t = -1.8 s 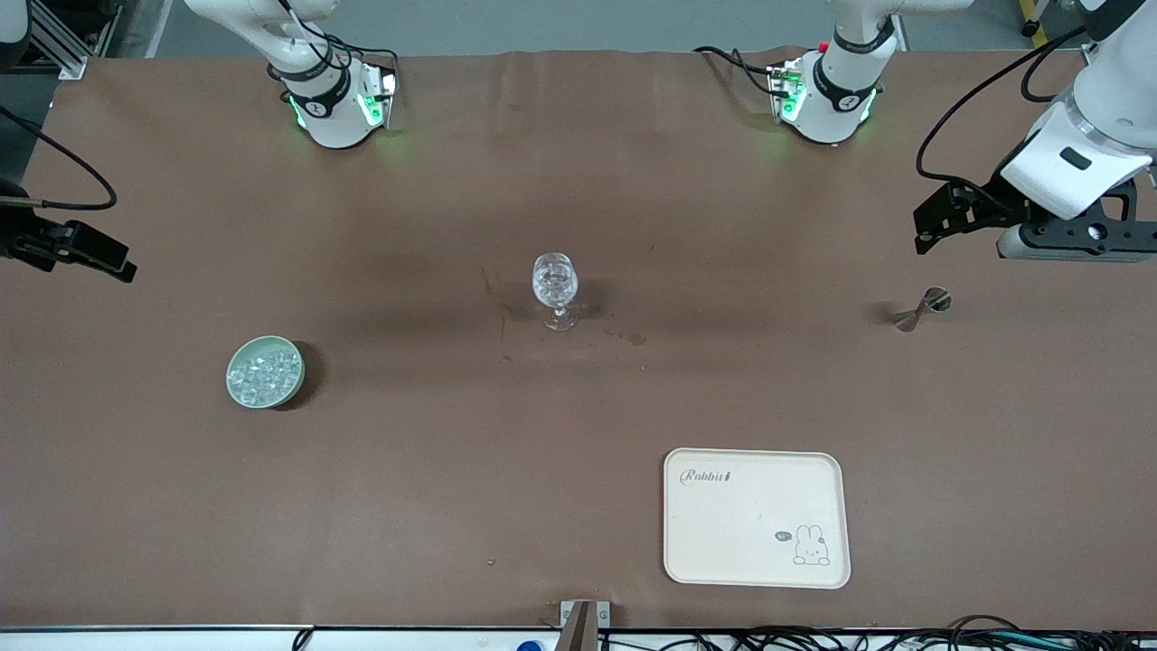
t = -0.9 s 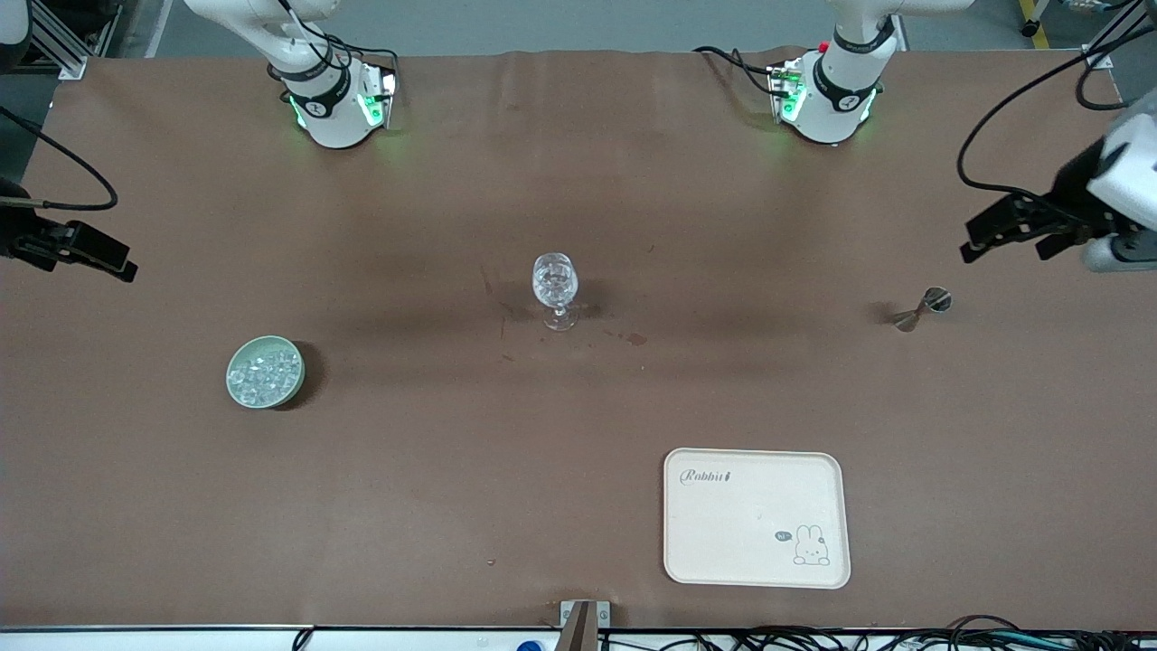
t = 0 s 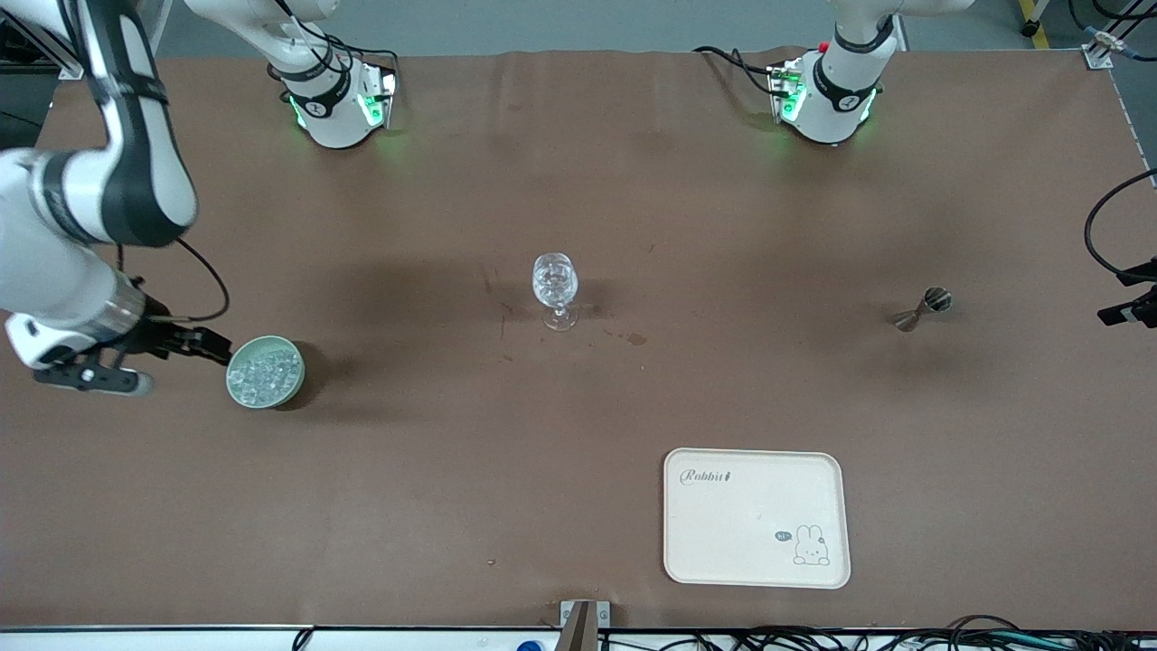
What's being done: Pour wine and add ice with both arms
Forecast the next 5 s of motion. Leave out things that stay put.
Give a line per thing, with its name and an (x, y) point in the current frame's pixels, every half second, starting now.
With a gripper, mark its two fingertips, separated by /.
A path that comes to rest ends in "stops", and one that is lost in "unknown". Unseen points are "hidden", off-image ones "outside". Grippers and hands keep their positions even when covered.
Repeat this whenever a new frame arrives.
robot's left gripper: (1103, 319)/(1119, 282) (1062, 332)/(1062, 285) (1010, 339)/(1004, 292) (971, 349)/(965, 304) (945, 354)/(940, 310) (926, 342)/(921, 300) (919, 337)/(914, 296) (927, 332)/(920, 292) (924, 332)/(916, 294) (919, 328)/(912, 297) (922, 317)/(919, 307)
robot's right gripper: (171, 355)/(227, 361) (204, 375)/(252, 378) (228, 379)/(265, 381) (241, 378)/(270, 379) (252, 379)/(265, 379) (257, 379)/(261, 379) (254, 374)/(268, 375) (254, 363)/(278, 365) (255, 365)/(277, 366) (260, 367)/(270, 368) (263, 368)/(265, 369)

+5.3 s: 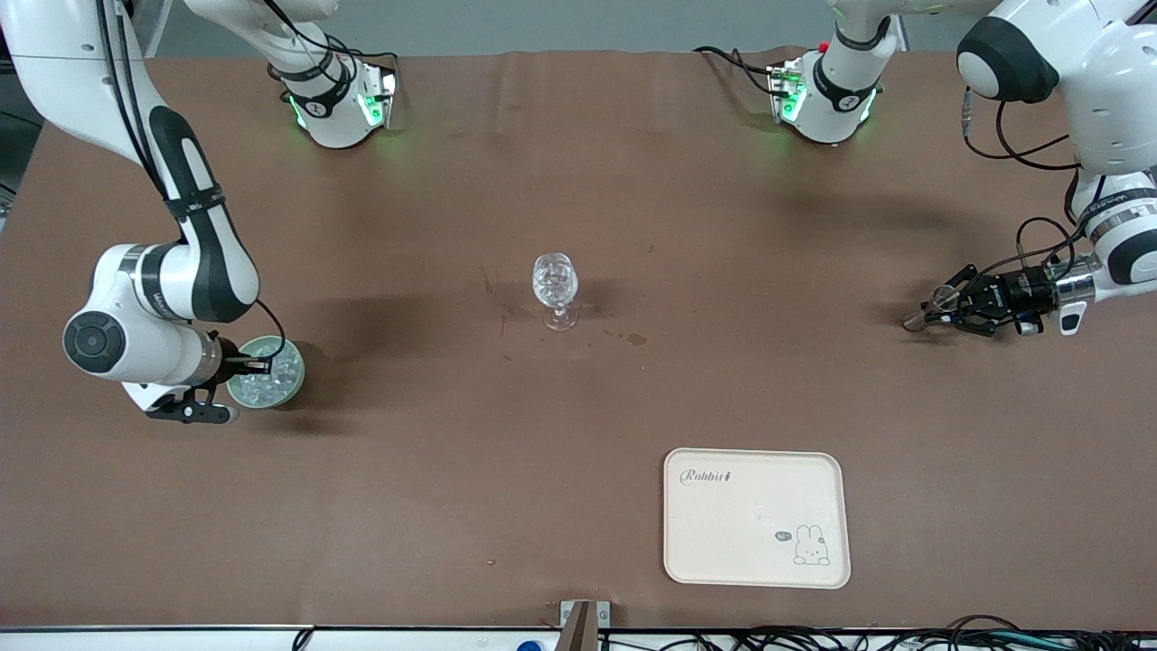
steel jigger: (933, 306) (936, 297) (924, 275) (852, 266) (706, 264) (629, 273) (595, 286) stops
robot's left gripper: (925, 317)/(923, 307) (938, 308)/(935, 298) (914, 286)/(913, 275) (840, 278)/(841, 266) (699, 281)/(701, 269) (627, 291)/(629, 279) (602, 304)/(605, 293) (590, 300)/(595, 289) stops
robot's right gripper: (256, 367)/(260, 367) (258, 366)/(285, 368) (259, 368)/(286, 369) (262, 369)/(285, 370) (250, 369)/(273, 370) (238, 372)/(262, 374) (164, 370)/(192, 372) (71, 314)/(105, 318) (42, 260)/(79, 264) stops

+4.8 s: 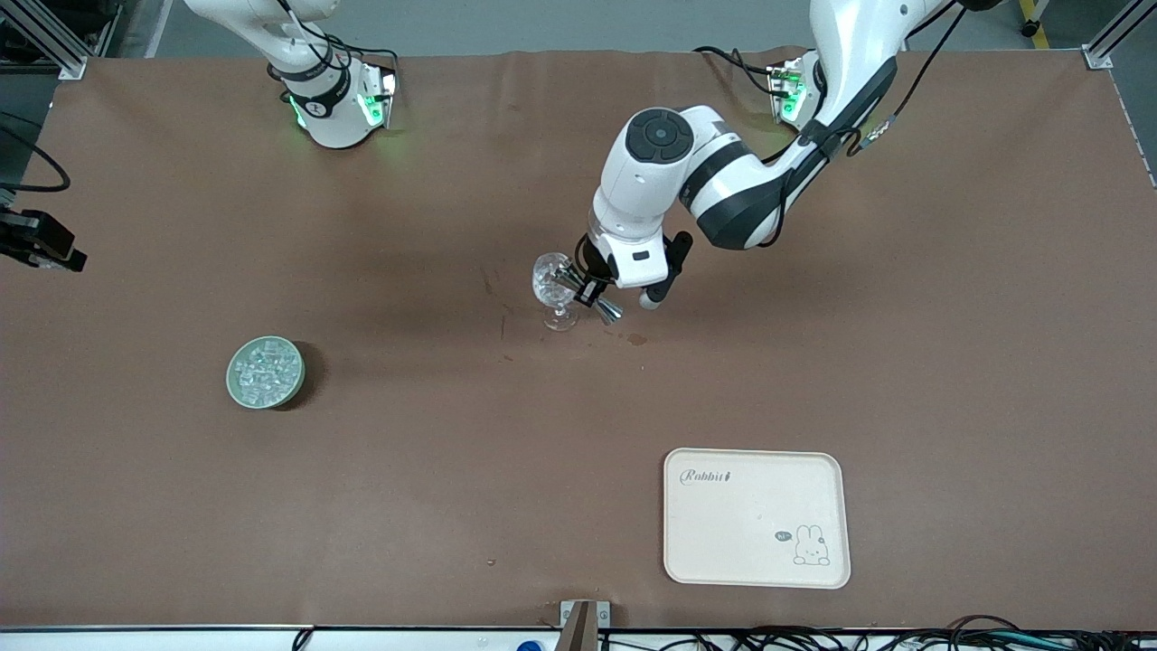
steel jigger: (589, 293) (592, 294) (591, 292) (591, 284) (620, 292) (696, 357) (738, 439) (758, 464) (778, 489) (776, 499) (776, 499)
robot's left gripper: (586, 301)/(592, 292) (590, 304)/(596, 294) (589, 297)/(595, 288) (585, 289)/(590, 279) (619, 305)/(623, 294) (701, 375)/(699, 361) (738, 457)/(733, 443) (770, 498)/(764, 484) (771, 508)/(765, 496) stops
robot's right gripper: (45, 260)/(82, 264) (45, 261)/(82, 264) (47, 261)/(83, 264) (47, 261)/(84, 264) (137, 253)/(170, 259) (343, 240)/(373, 251) (484, 261)/(511, 274) (525, 260)/(549, 273) (532, 260)/(556, 272) (539, 261)/(562, 273) (537, 261)/(565, 275)

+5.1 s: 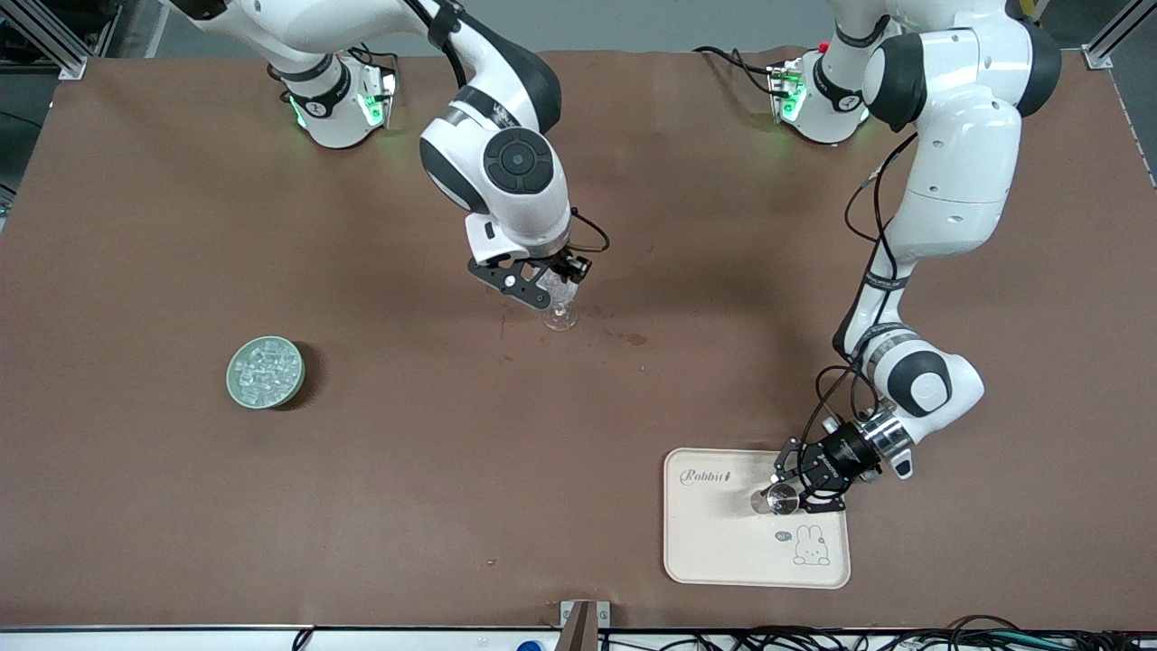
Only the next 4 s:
robot's left gripper: (776, 513)/(764, 496) (810, 520)/(778, 476) (823, 502)/(806, 451) (875, 505)/(878, 456) (933, 475)/(960, 435) (953, 356)/(1021, 353) (942, 240)/(1019, 245) (931, 239)/(1005, 245) (935, 258)/(1011, 265)
robot's right gripper: (537, 261)/(565, 275) (529, 261)/(571, 282) (405, 270)/(464, 295) (143, 281)/(216, 304) (28, 269)/(106, 287) (7, 268)/(84, 284) (37, 271)/(108, 283) stops

